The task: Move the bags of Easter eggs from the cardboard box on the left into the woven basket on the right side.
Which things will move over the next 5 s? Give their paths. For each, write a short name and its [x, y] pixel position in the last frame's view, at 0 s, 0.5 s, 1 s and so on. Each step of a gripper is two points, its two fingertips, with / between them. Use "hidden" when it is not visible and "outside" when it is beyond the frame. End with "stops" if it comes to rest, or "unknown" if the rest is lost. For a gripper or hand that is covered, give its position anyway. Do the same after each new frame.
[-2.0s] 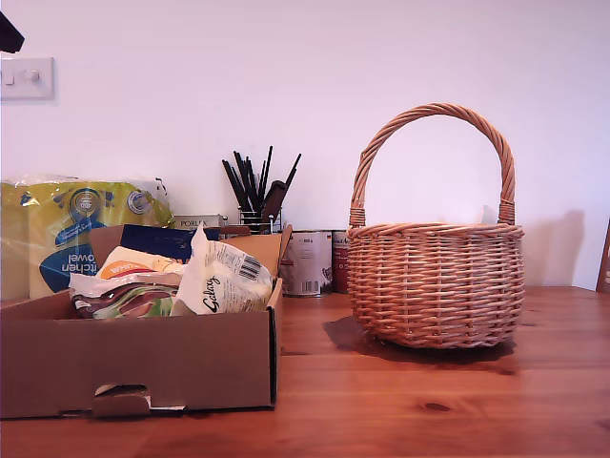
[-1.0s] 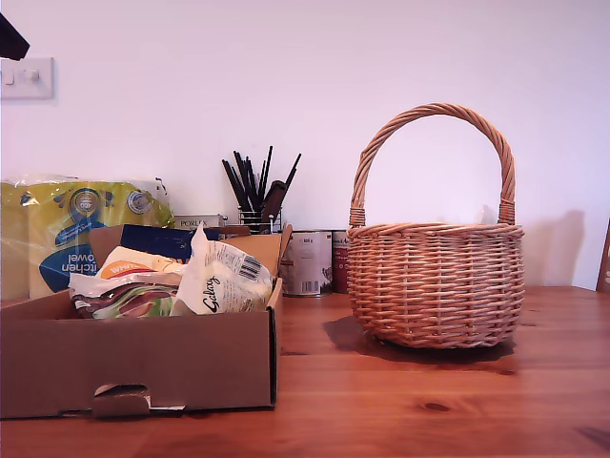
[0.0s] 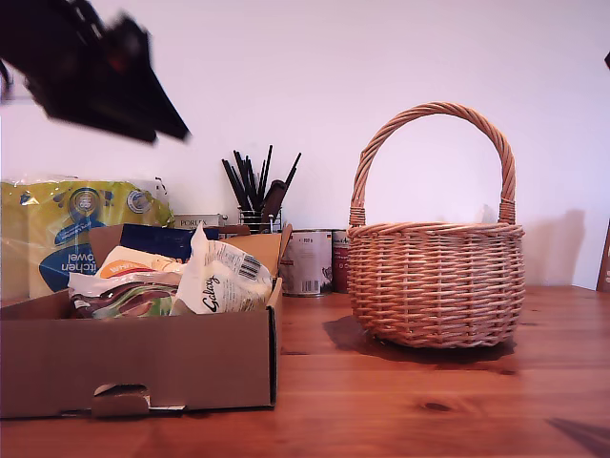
white Galaxy chocolate bag: [224, 291] [224, 291] [224, 293] [225, 297] [224, 282] [223, 179] [292, 143] [377, 128] [445, 131] [442, 203] [444, 253]
left gripper: [153, 141]/[188, 137] [212, 226]/[235, 222] [246, 278]/[252, 268] [242, 283]/[246, 275] [236, 263]/[240, 256] [234, 157]/[238, 150] [299, 120]/[302, 113] [380, 105]/[383, 99] [446, 110]/[449, 103] [451, 190]/[455, 184] [454, 234]/[463, 238]

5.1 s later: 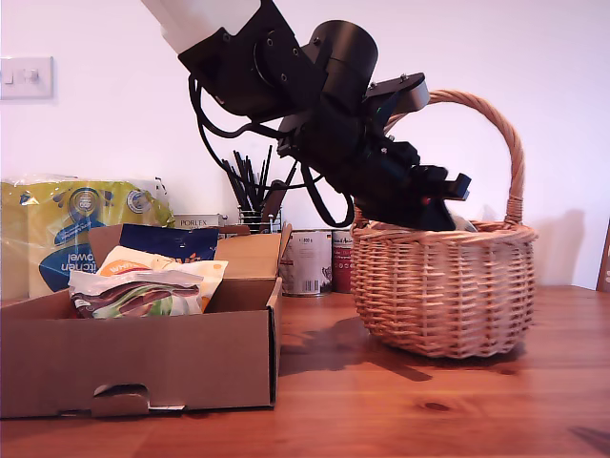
green and white Galaxy bag: [136, 319] [136, 319] [136, 319] [136, 319] [136, 319] [136, 319] [143, 315] [158, 305] [172, 305] [191, 267] [297, 106]
left gripper: [455, 232]/[465, 240] [454, 162]/[478, 159] [422, 121]/[432, 116] [236, 154]/[246, 148] [139, 143]/[148, 135] [149, 234]/[155, 226] [164, 308]/[164, 298] [173, 305]/[171, 299] [179, 329]/[176, 324] [195, 269]/[196, 262] [299, 112]/[301, 105]

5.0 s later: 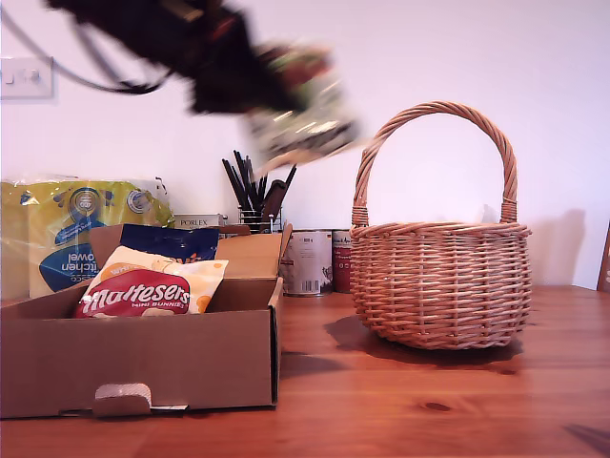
green and white Galaxy bag: [297, 106] [414, 117] [440, 192] [446, 221] [451, 246] stops
left gripper: [299, 112]/[301, 105] [400, 119]/[412, 111] [409, 189]/[433, 183] [414, 204]/[441, 197] [417, 193]/[440, 186] [366, 179]/[380, 174] [250, 181]/[264, 176] [111, 169]/[118, 161] [125, 204]/[132, 198] [138, 241]/[144, 235] [149, 269]/[149, 266]

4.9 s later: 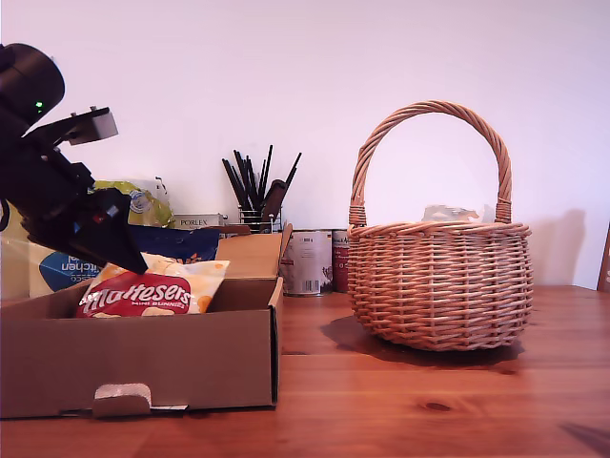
red and cream Maltesers bag: [148, 304] [183, 309] [208, 318] [221, 330] [207, 315] [195, 256] [349, 135] [412, 114] [419, 170] [417, 226] [404, 236]
blue Terry's mini eggs bag: [165, 282] [165, 282] [179, 286] [189, 289] stops
open cardboard box: [143, 330] [143, 330] [163, 339] [178, 346] stops
woven wicker basket: [437, 255] [437, 255] [437, 255] [437, 255] [437, 255] [437, 255] [437, 255] [437, 255] [438, 253] [437, 256] [423, 257]
left gripper: [143, 273]/[146, 265] [173, 255]/[162, 271] [191, 271]/[177, 291] [212, 314]/[196, 326] [221, 311]/[212, 315] [224, 236]/[219, 240] [357, 123]/[349, 128] [391, 103]/[407, 98] [397, 158]/[414, 160] [400, 215]/[414, 220] [393, 226]/[406, 229]

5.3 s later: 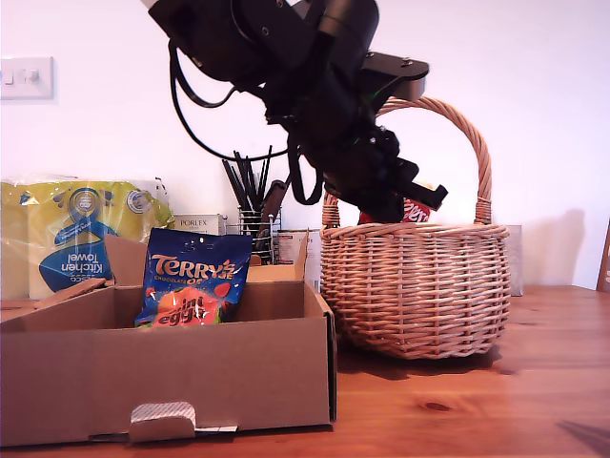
red and cream Maltesers bag: [396, 235] [411, 232] [407, 249] stops
blue Terry's mini eggs bag: [193, 291] [193, 291] [193, 291] [193, 291] [193, 291] [193, 291] [193, 291] [189, 287] [184, 281] [178, 275] [181, 281]
left gripper: [388, 226]/[400, 226] [390, 205]/[411, 203] [385, 200]/[406, 201] [417, 183]/[426, 181] [283, 150]/[292, 144] [202, 133]/[209, 126] [192, 162]/[199, 156] [202, 204]/[207, 196] [209, 239]/[211, 228] [216, 274]/[215, 260] [203, 298]/[204, 282]

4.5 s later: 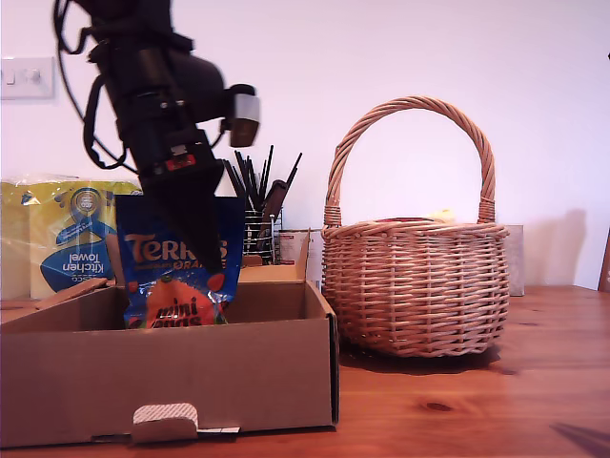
blue Terry's mini eggs bag: [178, 275] [181, 281] [182, 298] [184, 280] [221, 176] [361, 133] [410, 170] [410, 188] [406, 202] [408, 201] [391, 206]
left gripper: [216, 274]/[215, 260] [203, 298]/[204, 282] [190, 328]/[192, 314] [188, 314]/[191, 304] [242, 204]/[246, 196] [366, 146]/[393, 138] [393, 179]/[436, 169] [388, 189]/[439, 177] [380, 188]/[444, 172] [374, 119]/[399, 114] [351, 117]/[363, 112]
right gripper: outside [603, 52]/[608, 62] [603, 52]/[608, 62] [603, 52]/[608, 62] [603, 52]/[608, 62] [603, 52]/[608, 62] [600, 50]/[607, 60] [597, 47]/[605, 59] [596, 45]/[604, 58] [596, 45]/[604, 58] [587, 32]/[597, 46]

